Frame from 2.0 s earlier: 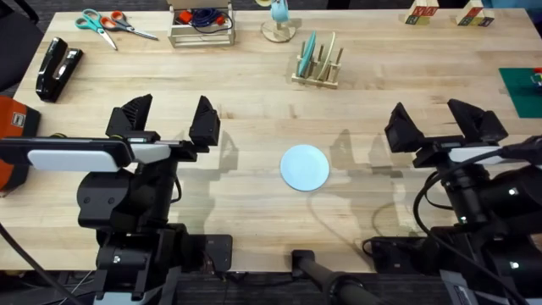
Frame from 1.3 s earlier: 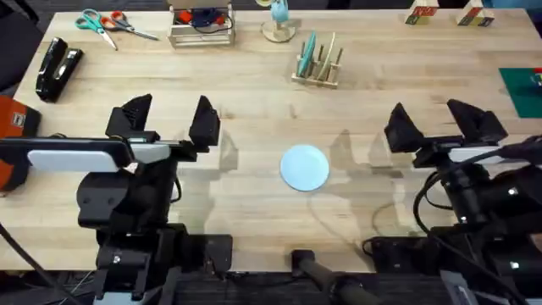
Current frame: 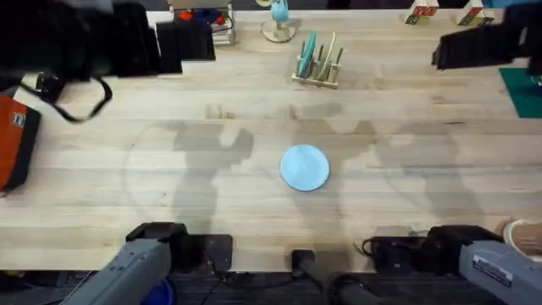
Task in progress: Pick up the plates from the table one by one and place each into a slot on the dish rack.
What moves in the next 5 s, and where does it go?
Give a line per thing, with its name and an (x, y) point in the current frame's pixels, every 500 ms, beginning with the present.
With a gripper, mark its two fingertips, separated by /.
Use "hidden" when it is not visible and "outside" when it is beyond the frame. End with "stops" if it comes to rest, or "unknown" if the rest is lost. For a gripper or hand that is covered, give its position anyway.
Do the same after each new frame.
robot's left gripper: (147, 54)/(201, 48) (144, 32)/(201, 22) (166, 43)/(219, 29) (205, 74)/(248, 60) (220, 71)/(236, 66) (228, 68)/(228, 68) (259, 109)/(259, 109) (283, 143)/(283, 143) (284, 149)/(284, 149) (287, 150)/(287, 150) (289, 154)/(289, 154)
robot's right gripper: (440, 59)/(500, 54) (462, 48)/(530, 38) (461, 49)/(528, 43) (461, 49)/(528, 43) (461, 49)/(528, 44) (461, 49)/(528, 44) (461, 49)/(528, 44) (461, 49)/(528, 44) (450, 51)/(513, 47) stops

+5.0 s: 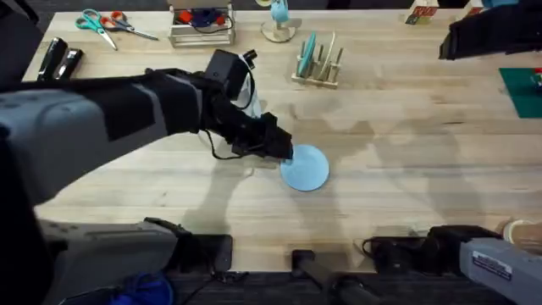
robot's left gripper: (289, 154)/(289, 154) (291, 155)/(291, 155) (294, 163)/(294, 163) stops
robot's right gripper: (448, 52)/(510, 47) (448, 52)/(510, 47) (448, 52)/(510, 47) (448, 52)/(510, 47) (430, 67)/(481, 68) (403, 115)/(444, 119) (383, 142)/(417, 149) (365, 161)/(395, 175) (369, 171)/(400, 188) (370, 173)/(401, 190) (365, 163)/(394, 179)

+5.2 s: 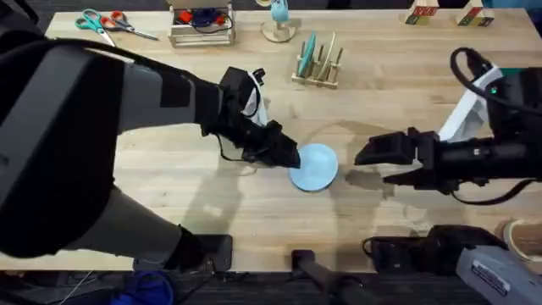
robot's left gripper: (297, 163)/(297, 163) (297, 163)/(297, 163) (297, 163)/(297, 163) (297, 163)/(297, 163) (297, 163)/(297, 163) (297, 163)/(297, 163) (297, 163)/(297, 163) (297, 163)/(297, 163) (296, 162)/(296, 162) (288, 142)/(288, 142) (252, 101)/(252, 101)
robot's right gripper: (360, 162)/(386, 178) (350, 170)/(374, 186) (344, 169)/(364, 184) (340, 161)/(358, 177) (323, 157)/(341, 172) (311, 156)/(329, 171) (316, 164)/(322, 169) (320, 167)/(321, 167) (320, 167)/(320, 167) (321, 165)/(321, 165) (320, 162)/(321, 162)

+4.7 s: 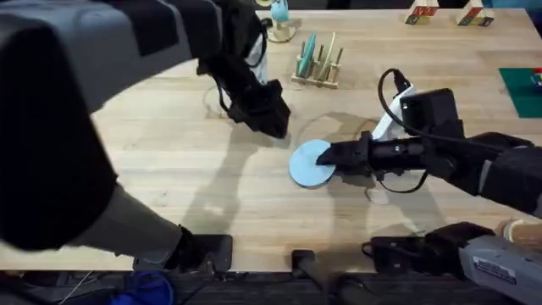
light blue plate: (313, 163) (311, 153) (328, 125) (344, 97) (360, 70) (369, 51) (373, 38) (376, 24) (374, 13) (367, 4) (363, 8)
robot's left gripper: (282, 134)/(282, 134) (221, 72)/(221, 72) (161, 55)/(197, 55) (148, 58)/(206, 58) stops
robot's right gripper: (321, 163)/(321, 163) (320, 154)/(320, 154) (336, 125)/(336, 125) (350, 78)/(350, 78) (369, 56)/(370, 57) (380, 43)/(380, 43) (387, 23)/(387, 23) (403, 10)/(404, 10) (374, 11)/(374, 11) outside (375, 1)/(375, 1)

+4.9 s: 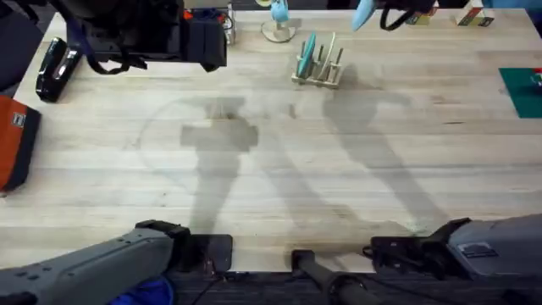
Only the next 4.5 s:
light blue plate: (367, 3) (349, 28) (347, 35) (344, 41) (342, 47) (339, 54) stops
robot's right gripper: outside (360, 21)/(361, 21) (358, 27)/(358, 27) (351, 39)/(352, 39) (348, 44)/(348, 44) (347, 46)/(347, 46) (344, 55)/(344, 55) (340, 54)/(348, 55) (341, 50)/(352, 52) (357, 14)/(373, 19)

